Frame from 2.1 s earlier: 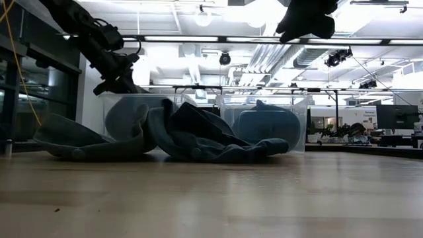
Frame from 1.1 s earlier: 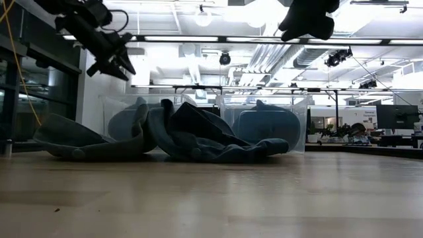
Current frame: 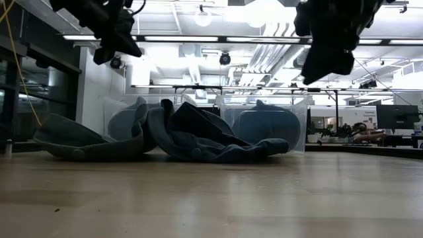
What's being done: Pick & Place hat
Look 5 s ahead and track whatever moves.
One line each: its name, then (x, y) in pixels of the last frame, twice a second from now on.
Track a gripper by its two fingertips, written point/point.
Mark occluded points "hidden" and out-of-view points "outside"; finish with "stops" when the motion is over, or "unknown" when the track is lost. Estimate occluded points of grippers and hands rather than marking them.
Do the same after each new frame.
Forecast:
dark blue baseball cap: (223, 136) (223, 136) (223, 136) (223, 136) (223, 136) (223, 136) (223, 136) (223, 136) (223, 136) (225, 130) (232, 99)
robot's left gripper: (141, 56)/(142, 55) (165, 59)/(165, 57) (190, 91)/(193, 76) (199, 97)/(203, 89) (184, 101)/(183, 100) (190, 121)/(191, 126) (199, 119)/(202, 125) (201, 119)/(205, 123) (203, 121)/(205, 121) (212, 112)/(212, 112) (224, 62)/(224, 62)
robot's right gripper: (304, 76)/(306, 84) (345, 99)/(344, 102) (359, 79)/(356, 83) (365, 65)/(360, 70) (367, 65)/(361, 70) (364, 65)/(360, 70) (364, 65)/(360, 70) (363, 65)/(360, 70) (363, 65)/(360, 70) (355, 56)/(353, 63) (340, 28)/(334, 39)

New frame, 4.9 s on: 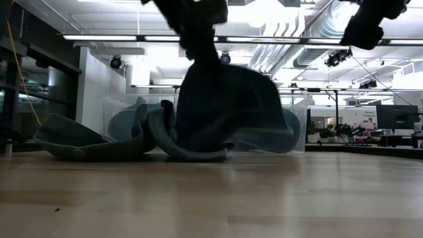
dark blue baseball cap: (230, 106) (238, 74) (240, 73) (245, 72) (245, 71) (247, 69) (260, 63) (288, 51) (317, 42) (322, 40) (318, 31)
robot's left gripper: (223, 72)/(223, 72) (231, 45)/(231, 44) (232, 42)/(232, 42) (235, 40)/(235, 39) (234, 41)/(234, 40) (235, 40)/(235, 38) (229, 45)/(231, 36) (194, 46)/(196, 43) (213, 51)/(219, 45) (244, 44)/(254, 30) (238, 52)/(250, 38)
robot's right gripper: (347, 32)/(342, 43) (303, 29)/(300, 38) (278, 19)/(272, 37) (250, 28)/(246, 47) (244, 39)/(243, 50) (244, 45)/(244, 46) (249, 55)/(249, 55) (277, 57)/(278, 58) (309, 27)/(309, 27) (325, 23)/(325, 23) (323, 13)/(323, 13)

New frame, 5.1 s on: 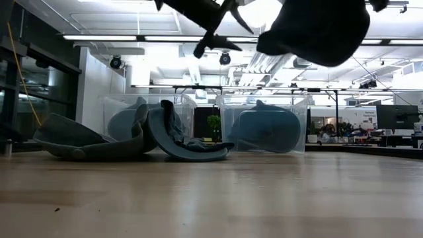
dark blue baseball cap: (317, 29) (313, 24) (312, 22) (311, 19) (311, 34) (308, 45) (308, 49) (310, 50) (310, 50) (312, 49) (314, 52)
robot's left gripper: (242, 49)/(252, 33) (256, 47)/(264, 29) (266, 41)/(273, 21) (269, 30)/(270, 29) (269, 30)/(269, 30) (267, 38)/(267, 37) (267, 38)/(267, 37) (268, 39)/(268, 39) (267, 41)/(267, 40) (268, 39)/(268, 38) (269, 37)/(269, 36)
robot's right gripper: (322, 6)/(322, 6) outside outside outside outside outside outside outside (297, 11)/(297, 22) (298, 34)/(300, 43) (312, 50)/(316, 55)

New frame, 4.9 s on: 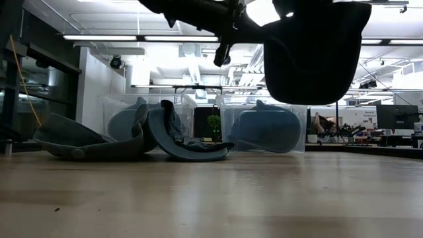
dark blue baseball cap: (314, 52) (314, 53) (313, 54) (312, 52) (311, 49) (305, 52) (287, 62) (273, 71) (264, 86) (258, 102) (261, 103)
robot's left gripper: (268, 37)/(268, 37) (269, 35)/(269, 35) (269, 34)/(270, 30) (255, 27)/(259, 8) (205, 45)/(208, 31) (183, 42)/(183, 23) (178, 35)/(178, 16) (178, 39)/(180, 21) stops
robot's right gripper: (311, 48)/(315, 54) (311, 52)/(312, 53) (311, 54)/(311, 54) (312, 53)/(312, 53) (320, 37)/(320, 37) (308, 49)/(308, 49) (283, 53)/(283, 53) (269, 67)/(269, 67) (264, 80)/(264, 80) (261, 98)/(261, 98) (275, 104)/(275, 104)

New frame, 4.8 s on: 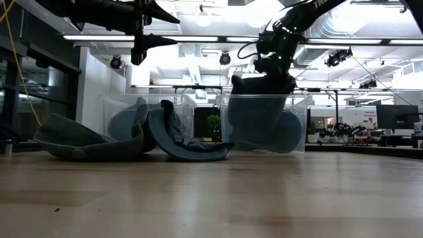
dark blue baseball cap: (259, 106) (264, 98) (269, 90) (273, 86) (271, 99) (266, 107) (263, 109) stops
robot's left gripper: (178, 41)/(181, 23) (178, 42)/(180, 23) (177, 44)/(180, 25) (177, 44)/(179, 25) (177, 43)/(179, 24) (175, 46)/(178, 28) (175, 47)/(178, 29) (175, 47)/(178, 29) (175, 47)/(178, 29) (175, 47)/(178, 29) (173, 53)/(176, 35)
robot's right gripper: (269, 101)/(269, 101) (270, 100)/(270, 100) (269, 70)/(269, 70) (277, 74)/(277, 74) (275, 89)/(275, 89) (270, 98)/(270, 98) (270, 99)/(272, 99) (273, 99)/(276, 97) (267, 81)/(270, 81) (281, 62)/(287, 66) (295, 53)/(302, 56)

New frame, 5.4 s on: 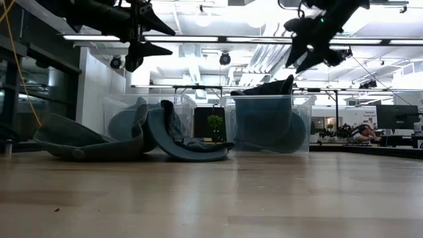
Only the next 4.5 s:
robot's right gripper: (286, 68)/(294, 73) (281, 83)/(290, 90) (276, 87)/(286, 94) (276, 85)/(281, 87) (284, 91)/(284, 91) (287, 95)/(287, 95) (289, 107)/(289, 107) (284, 105)/(287, 106) (290, 92)/(297, 97) (294, 62)/(299, 68)

